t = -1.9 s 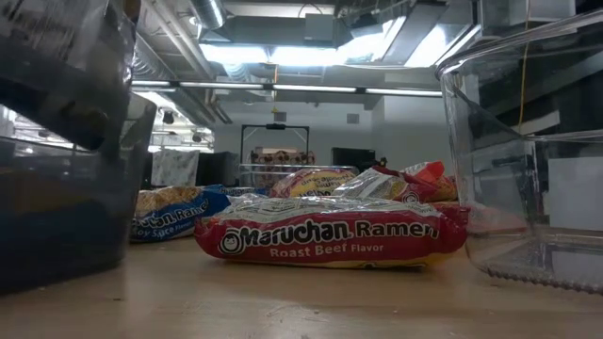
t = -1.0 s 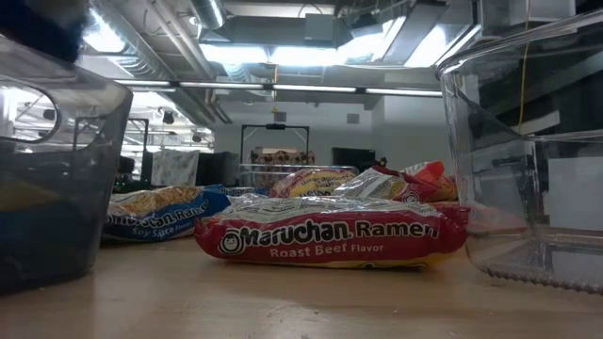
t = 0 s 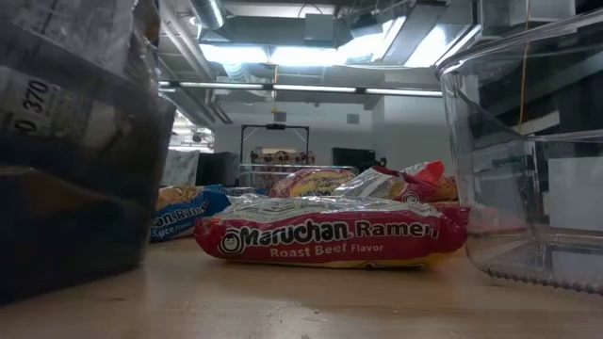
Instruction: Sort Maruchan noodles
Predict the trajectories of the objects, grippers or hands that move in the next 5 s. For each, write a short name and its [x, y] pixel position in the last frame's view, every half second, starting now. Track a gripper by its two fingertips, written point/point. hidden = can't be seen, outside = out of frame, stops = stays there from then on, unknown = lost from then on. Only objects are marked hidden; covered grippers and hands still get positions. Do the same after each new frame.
dark translucent plastic bin: [77, 168] [89, 162] [94, 160] [94, 160] [94, 160] [94, 160] [100, 163] [104, 165] [104, 165] [90, 165] [83, 165]
blue ramen packet: [74, 99] [78, 99] [80, 108] [75, 122] [74, 131] [74, 132] [85, 132] [92, 132] [95, 132] [93, 130] [83, 130]
robot's left gripper: outside outside [124, 11]/outside outside outside outside [13, 103]/[13, 103] [74, 110]/[74, 110] [79, 98]/[79, 98] [120, 74]/[120, 74] [95, 88]/[95, 88]
robot's right gripper: outside outside outside outside outside outside outside outside [184, 128]/[186, 129] [146, 152]/[146, 153] [145, 150]/[146, 151]

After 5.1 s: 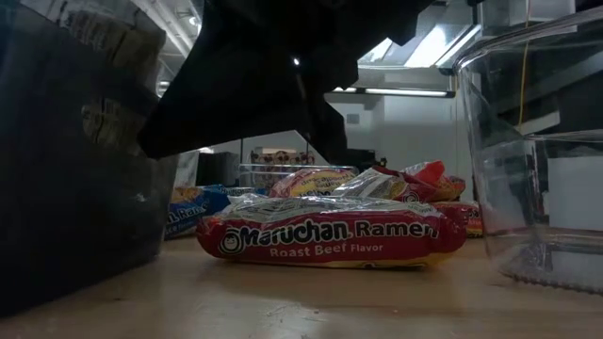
blue ramen packet: [80, 130] [72, 130] [64, 130] stops
blue ramen packet: [158, 214] [158, 214] [158, 214] [158, 214] [158, 214] [157, 213] [153, 210] [148, 204] [142, 199] [140, 193] [153, 167]
robot's left gripper: [94, 62]/[94, 62] [113, 15]/[113, 14] [147, 64]/[150, 56] [149, 144]/[156, 132] [139, 197]/[148, 171] [130, 218]/[141, 194] [137, 223]/[149, 200] [142, 220]/[154, 194] [141, 212]/[151, 185] [147, 202]/[154, 185] [148, 187]/[154, 170]
robot's right gripper: [145, 150]/[146, 150] [162, 157]/[163, 158] [256, 134]/[266, 147] [243, 120]/[264, 143] [204, 130]/[229, 155] [189, 194]/[217, 208] [176, 212]/[203, 224] [178, 208]/[179, 208] [170, 191]/[170, 191] [167, 157]/[167, 157] [197, 121]/[201, 126]

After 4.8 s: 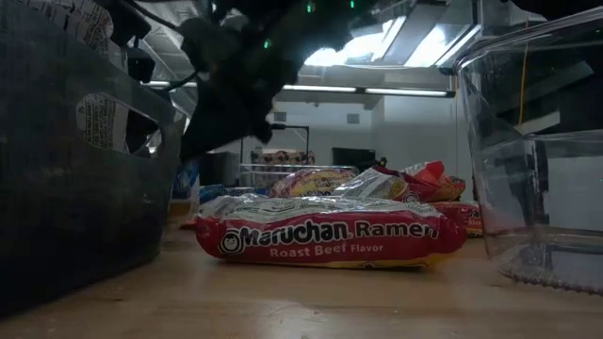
blue ramen packet: [143, 188] [168, 136] [156, 56] hidden hidden hidden hidden hidden hidden hidden hidden
robot's left gripper: [145, 199]/[151, 183] [163, 148]/[168, 132] [130, 58]/[132, 46] outside outside outside outside outside outside outside outside
robot's right gripper: [180, 153]/[180, 153] [219, 69]/[226, 80] [266, 39]/[270, 51] [276, 19]/[276, 36] [281, 18]/[281, 34] [297, 14]/[296, 30] outside outside outside outside outside

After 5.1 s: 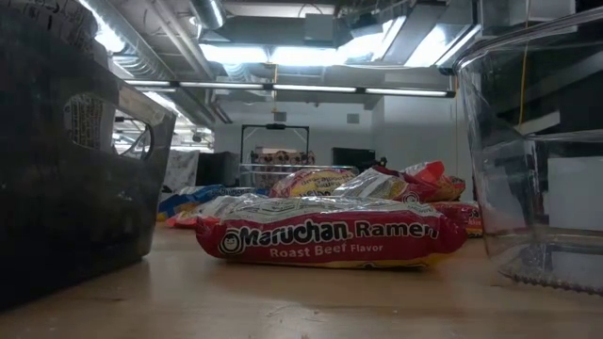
dark translucent plastic bin: [76, 162] [76, 162] [76, 162] [90, 160] stops
blue ramen packet: [55, 130] [55, 130] [59, 130] [83, 130] stops
blue ramen packet: [213, 201] [213, 201] [213, 201] [213, 201] [213, 201] [213, 201] [213, 201] [213, 201] [213, 201] [208, 204] [205, 181]
robot's left gripper: outside outside outside outside outside outside [186, 72]/[189, 62] [195, 139]/[190, 140] [185, 183]/[177, 192] [192, 199]/[184, 216] [191, 218]/[189, 226]
robot's right gripper: outside outside outside outside/[39, 49] outside outside outside outside outside outside outside

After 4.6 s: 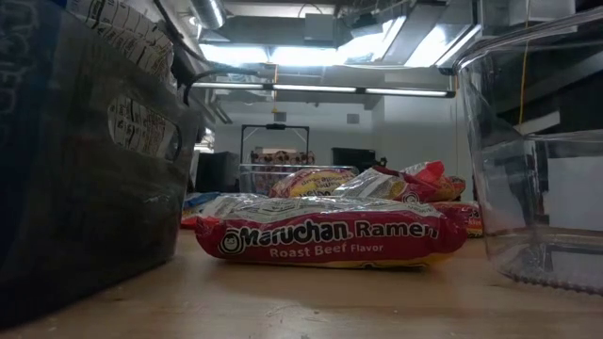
blue ramen packet: [207, 204] [204, 176] [201, 147] [186, 78] [155, 14] hidden hidden hidden hidden hidden hidden
robot's left gripper: [196, 203]/[188, 222] [190, 218]/[189, 223] [178, 184]/[178, 184] [172, 33]/[172, 32] outside outside outside outside outside outside outside

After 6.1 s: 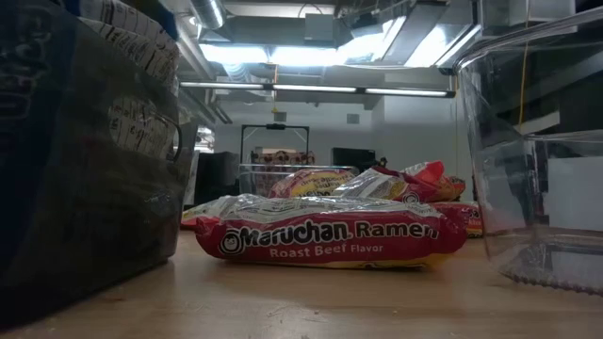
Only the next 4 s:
blue ramen packet: [85, 130] [85, 130] [85, 130] [85, 130] [85, 130] [85, 130] [85, 130] [97, 137] [106, 141]

